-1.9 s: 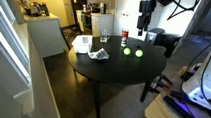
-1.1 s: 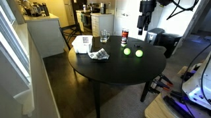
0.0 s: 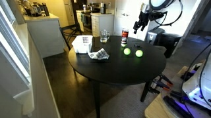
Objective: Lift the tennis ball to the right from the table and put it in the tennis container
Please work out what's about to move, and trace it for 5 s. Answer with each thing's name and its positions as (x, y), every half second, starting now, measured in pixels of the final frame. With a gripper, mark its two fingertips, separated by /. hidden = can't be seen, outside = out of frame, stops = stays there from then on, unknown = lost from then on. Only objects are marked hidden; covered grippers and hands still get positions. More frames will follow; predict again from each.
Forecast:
gripper: (142, 31)/(135, 33) (141, 34)/(135, 36) (141, 35)/(135, 37) (143, 44)/(137, 46) (144, 48)/(137, 50) (146, 50)/(139, 53) (145, 52)/(139, 55) (144, 53)/(139, 56) (143, 51)/(138, 54) (142, 50)/(137, 53) (141, 50)/(136, 53)

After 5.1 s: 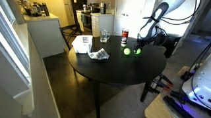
green tennis ball: (137, 51) (138, 50) (138, 48) (137, 39) (134, 32) (132, 29) (130, 27) (127, 26) (125, 27) stops
gripper: (141, 50)/(136, 53) (140, 51)/(136, 53) (139, 50)/(136, 52) (138, 40)/(135, 41) (135, 32)/(131, 34) (132, 27)/(128, 29) (132, 26)/(128, 28) (129, 26)/(125, 28) (126, 27)/(122, 29) (128, 25)/(124, 28) (127, 25)/(123, 28)

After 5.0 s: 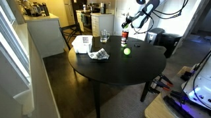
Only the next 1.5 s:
green tennis ball: (125, 26) (125, 30) (124, 38) (124, 39)

